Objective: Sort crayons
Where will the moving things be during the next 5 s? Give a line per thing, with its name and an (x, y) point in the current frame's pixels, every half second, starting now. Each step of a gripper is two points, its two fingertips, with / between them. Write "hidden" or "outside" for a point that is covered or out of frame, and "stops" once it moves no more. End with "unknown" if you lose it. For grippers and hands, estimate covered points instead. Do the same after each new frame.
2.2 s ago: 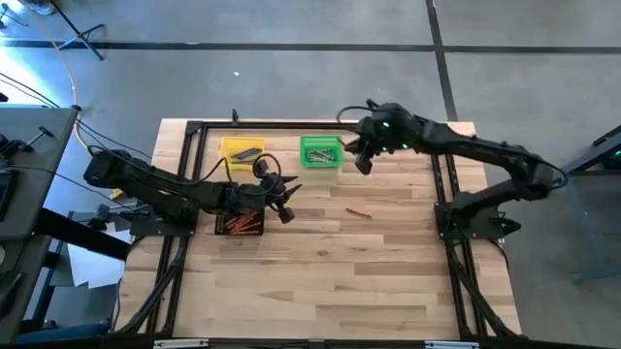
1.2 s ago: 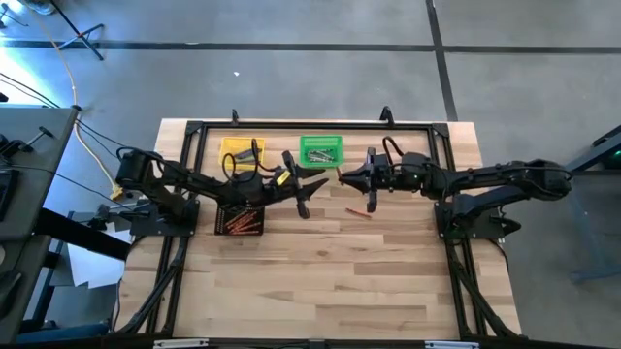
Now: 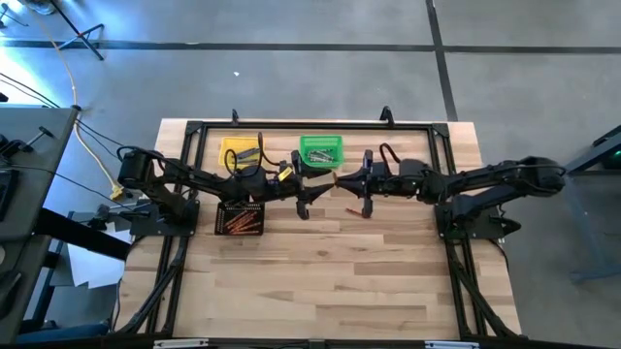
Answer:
orange crayon: (336, 179) (329, 181) (323, 183) (316, 184) (307, 182) (300, 181) hidden hidden hidden hidden hidden
robot's left gripper: (332, 171)/(334, 184) (332, 172)/(334, 184) (334, 180)/(334, 181) (334, 180)/(334, 180) (333, 179)/(333, 179) (288, 183)/(288, 183) (244, 207)/(244, 207) (243, 212)/(245, 214) (260, 206)/(265, 213) (278, 207)/(282, 215) (279, 207)/(283, 215)
robot's right gripper: (335, 182)/(335, 181) (319, 187)/(319, 186) (317, 188)/(317, 188) (320, 186)/(320, 186) (325, 183)/(325, 182) (343, 180)/(343, 180) (347, 185)/(347, 185) (361, 193)/(361, 193) (364, 206)/(367, 201) (365, 215)/(368, 209) (365, 216)/(367, 212)

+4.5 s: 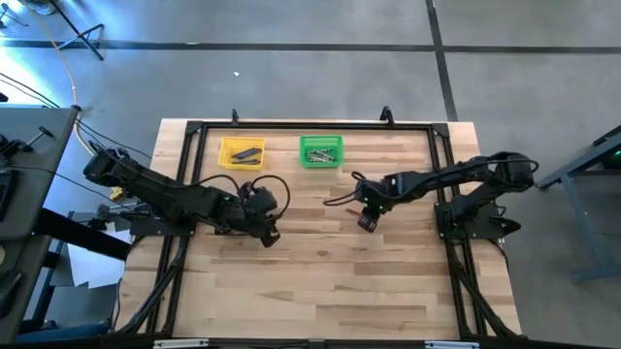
orange crayon: (358, 212) hidden hidden hidden (335, 172) (329, 181) (327, 184) stops
robot's left gripper: (278, 207)/(282, 215) (279, 207)/(283, 215) (279, 207)/(283, 215) (273, 201)/(277, 209) (300, 194)/(303, 202) (313, 181)/(315, 189) (322, 182)/(324, 191) stops
robot's right gripper: (365, 215)/(368, 209) (365, 216)/(367, 212) (361, 210)/(362, 210) (357, 172)/(357, 172) (336, 176)/(336, 176) (331, 186)/(331, 185) (327, 187)/(327, 187) (326, 192)/(326, 192) (326, 191)/(326, 191) stops

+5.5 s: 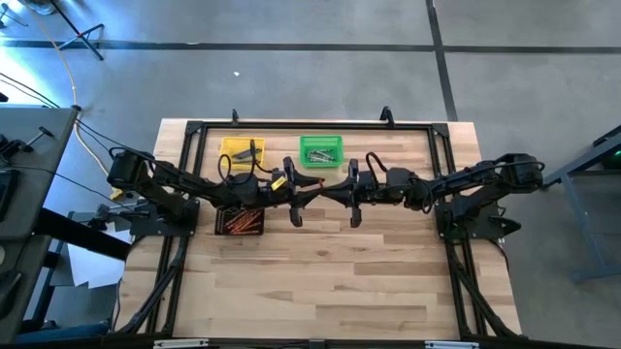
orange crayon: (321, 186) (321, 187) (318, 186) (302, 182) hidden (246, 219) (246, 221) hidden hidden hidden hidden
robot's left gripper: (325, 180)/(326, 188) (326, 181)/(326, 183) (326, 184)/(326, 184) (306, 179)/(306, 179) (250, 203)/(250, 203) (248, 214)/(249, 214) (248, 218)/(252, 221) (258, 225)/(261, 230) (271, 223)/(273, 229) (273, 216)/(275, 223) (273, 216)/(275, 222)
robot's right gripper: (322, 192)/(322, 192) (322, 192)/(322, 191) (322, 190)/(322, 189) (343, 189)/(345, 179) (360, 188)/(365, 180) (360, 187)/(364, 180) (360, 188)/(365, 180) (360, 188)/(365, 180) (361, 187)/(366, 180) (375, 176)/(379, 169) (388, 182)/(390, 175)

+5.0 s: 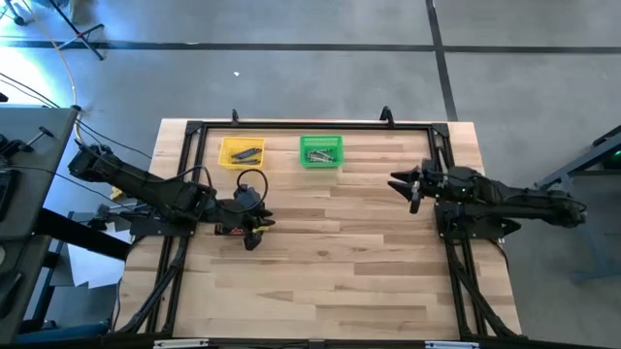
robot's right gripper: (388, 182)/(390, 175) (393, 192)/(396, 185) (393, 192)/(396, 185) (393, 192)/(396, 186) (394, 190)/(397, 181) (394, 188)/(397, 180) (391, 196)/(392, 186) (391, 200)/(391, 189) stops

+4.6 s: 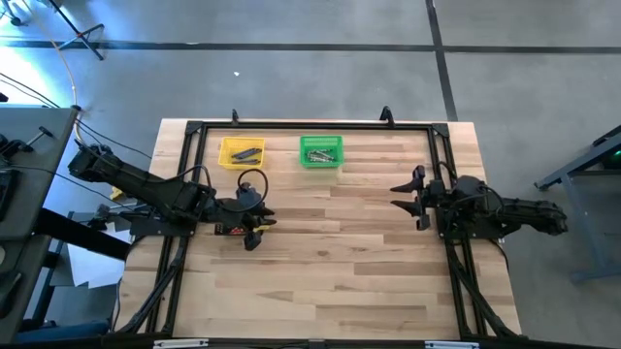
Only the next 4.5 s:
robot's left gripper: (275, 215)/(276, 222) (288, 208)/(289, 216) (284, 192)/(285, 199) (258, 185)/(259, 192) (247, 173)/(248, 179) (233, 152)/(237, 157) (218, 138)/(223, 142) (202, 130)/(208, 132) stops

